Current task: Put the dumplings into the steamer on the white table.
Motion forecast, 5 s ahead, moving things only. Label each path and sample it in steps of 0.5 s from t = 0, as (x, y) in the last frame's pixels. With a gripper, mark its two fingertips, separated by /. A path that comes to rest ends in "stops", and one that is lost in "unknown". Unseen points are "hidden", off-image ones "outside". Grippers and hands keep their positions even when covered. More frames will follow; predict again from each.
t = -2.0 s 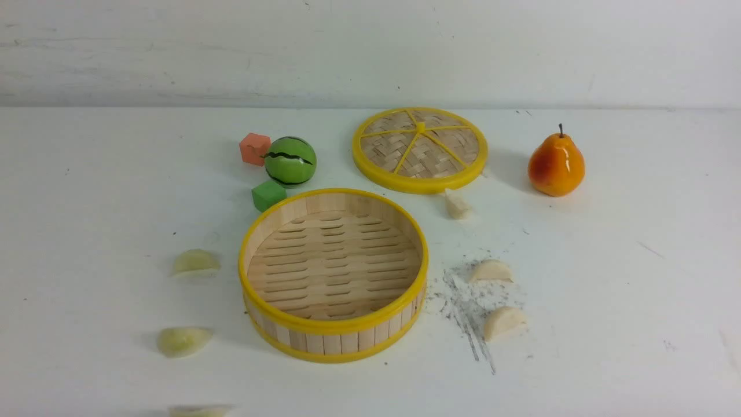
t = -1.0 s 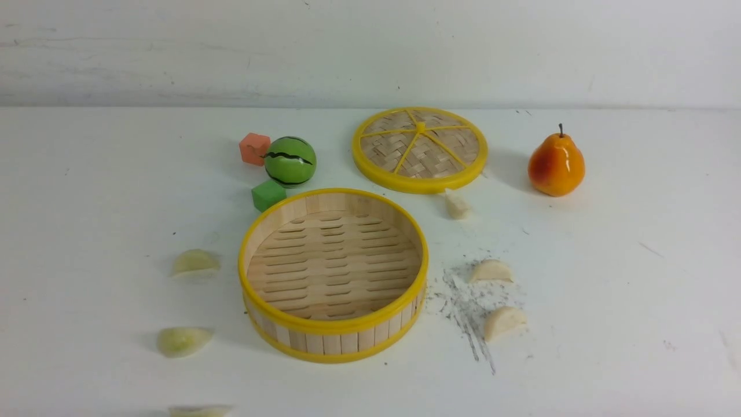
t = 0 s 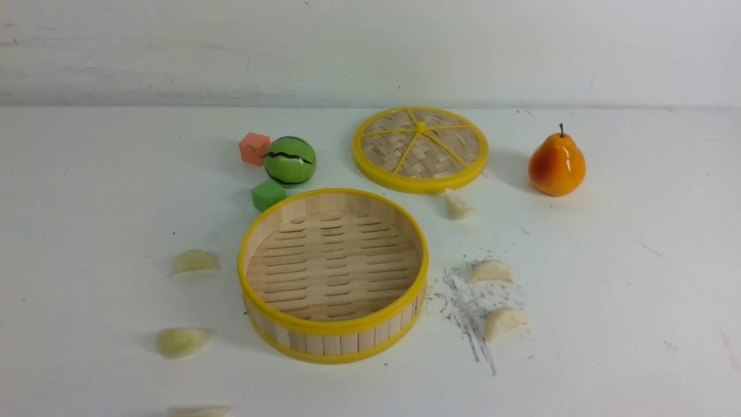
pale green dumpling: (200, 412) (200, 412) (200, 412) hidden hidden hidden (313, 232) (312, 238) stops
robot's left gripper: outside outside (190, 412)/(190, 412) (174, 396)/(198, 413) (187, 392)/outside outside (308, 223)/(327, 222) (304, 241)/(324, 239) (258, 155)/(292, 157) (171, 304)/(196, 314) (179, 327)/(206, 339)
robot's right gripper: outside outside (725, 411)/(726, 411) outside outside outside outside outside outside outside outside

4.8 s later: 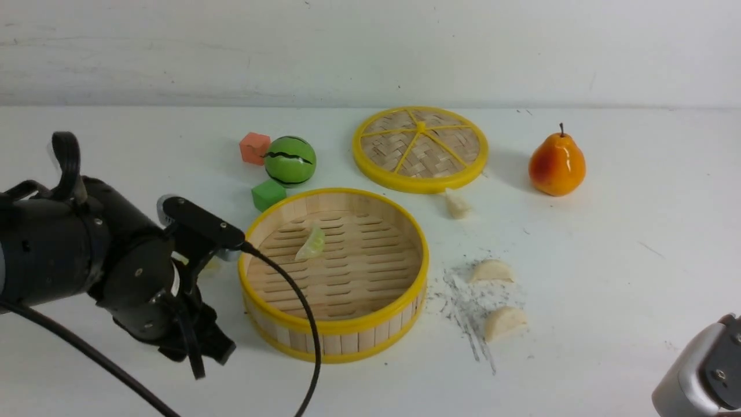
pale green dumpling: hidden hidden (183, 341) (183, 341) (182, 337) (227, 288) (317, 230) (348, 234) (354, 235) (359, 237) (360, 237)
robot's left gripper: (171, 326)/(196, 342) (144, 318)/(175, 323) (158, 314)/(183, 333) (169, 336)/(185, 358) (171, 329)/(187, 331) (181, 315)/(198, 314) (322, 222)/(337, 222) (345, 231)/(362, 230) (243, 141)/(277, 152) (181, 226)/(208, 238) (189, 258)/(210, 266)

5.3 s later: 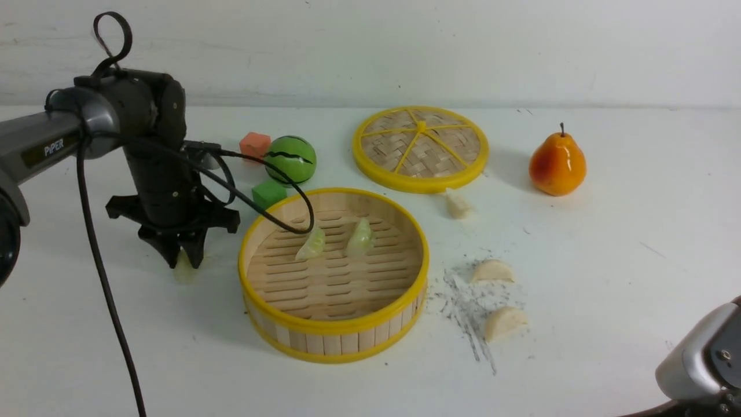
pale green dumpling: (184, 265) (245, 248) (284, 240) (289, 243) (291, 243) (291, 243) (291, 243) (291, 243) (291, 243) hidden (291, 243)
white dumpling: (456, 205) (456, 205) (456, 205) (456, 205) (456, 205) (459, 198) (463, 187) (468, 176) (332, 243) (306, 284) (316, 290)
robot's left gripper: (181, 257)/(198, 259) (259, 196)/(276, 192) (281, 240)/(298, 240) (257, 176)/(285, 178) (70, 69)/(70, 69) outside outside outside outside (1, 416)/outside outside
robot's right gripper: outside outside outside outside (526, 309)/(566, 296) (438, 195)/(470, 188) (442, 205)/(470, 202) (452, 173)/(472, 171) (292, 287)/(315, 275) (265, 275)/(310, 261) (390, 156)/(434, 139)

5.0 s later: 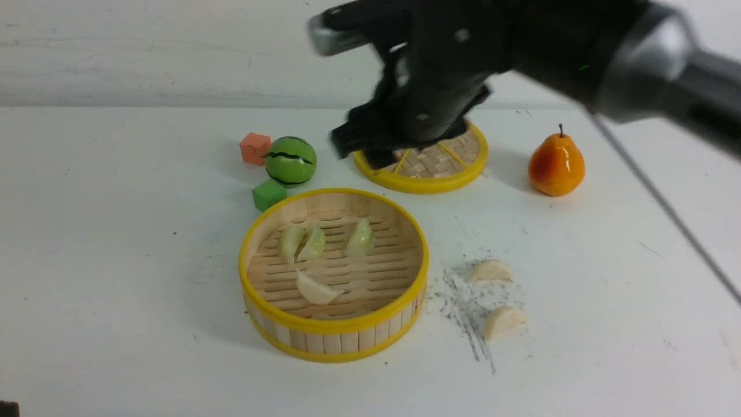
white dumpling: (504, 323) (503, 323) (496, 322) (483, 324) (467, 333) (480, 306) (375, 296) (367, 293) (365, 290) stops
robot's right gripper: (369, 160)/(412, 143) (493, 326)/(532, 331) (476, 302)/(511, 312) (473, 307)/(498, 310) (446, 322)/(476, 322) (467, 270)/(486, 266) (350, 280)/(369, 277) (339, 245)/(381, 239) (291, 283)/(330, 272) (315, 262)/(351, 249) (290, 253)/(321, 234)

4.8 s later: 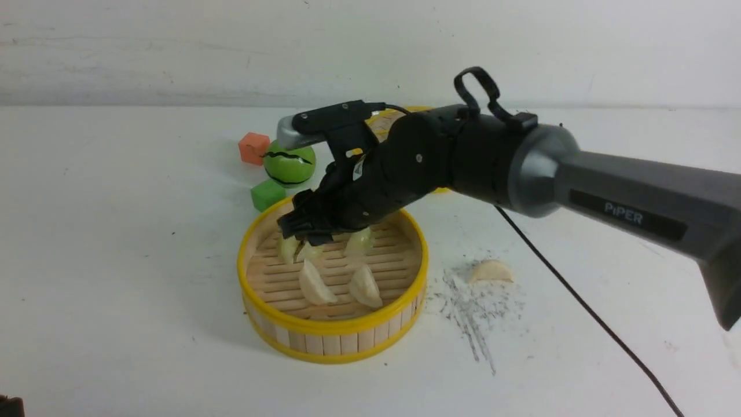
white dumpling: (315, 284) (337, 279) stops
white dumpling: (491, 272) (491, 272) (492, 273) (496, 274) (519, 293) (519, 293) (518, 295) (365, 290) (303, 288) stops
robot's right gripper: (295, 232)/(329, 219) (328, 255)/(355, 232) (452, 212)/(485, 199) (475, 264)/(492, 241) (490, 281)/(500, 273) (503, 271)/(510, 266) (502, 299)/(516, 291) (340, 209)/(359, 206) (295, 274)/(316, 267) (284, 279)/(319, 271) (369, 149)/(394, 132)

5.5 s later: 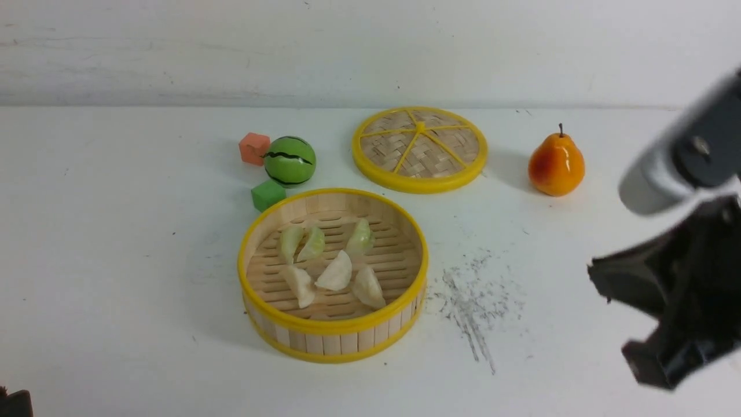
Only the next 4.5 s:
robot's left gripper: outside/(21, 406) outside/(22, 406) outside/(23, 406) outside/(23, 406) outside/(25, 406) outside/(26, 407) outside/(29, 416) outside outside outside
robot's right gripper: (593, 267)/(593, 267) (563, 387)/(564, 386) outside outside outside stops

